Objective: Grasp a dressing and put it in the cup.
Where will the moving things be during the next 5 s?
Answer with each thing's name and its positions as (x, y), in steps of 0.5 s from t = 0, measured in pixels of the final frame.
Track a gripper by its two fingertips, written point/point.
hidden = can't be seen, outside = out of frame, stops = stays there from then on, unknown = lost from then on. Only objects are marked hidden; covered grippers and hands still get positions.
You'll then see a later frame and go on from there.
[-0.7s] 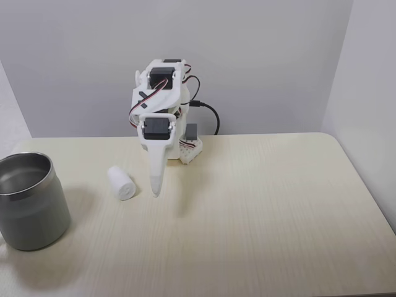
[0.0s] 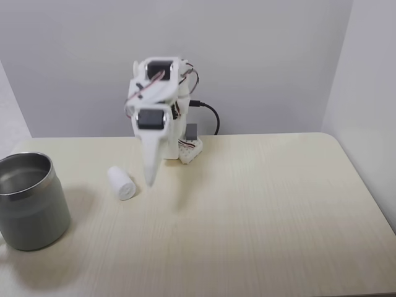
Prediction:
white dressing roll: (122, 183) (122, 183) (122, 183) (122, 183) (122, 183) (122, 183) (114, 178) (87, 150) (59, 123) (26, 115) (2, 145)
white robot gripper: (150, 186)/(152, 179) (112, 155)/(121, 152) (84, 134)/(98, 130) (98, 156)/(108, 139) (100, 177)/(111, 156) (110, 191)/(119, 168) (110, 196)/(117, 174) (82, 167)/(90, 148) (54, 139)/(63, 123) (37, 121)/(46, 108) outside

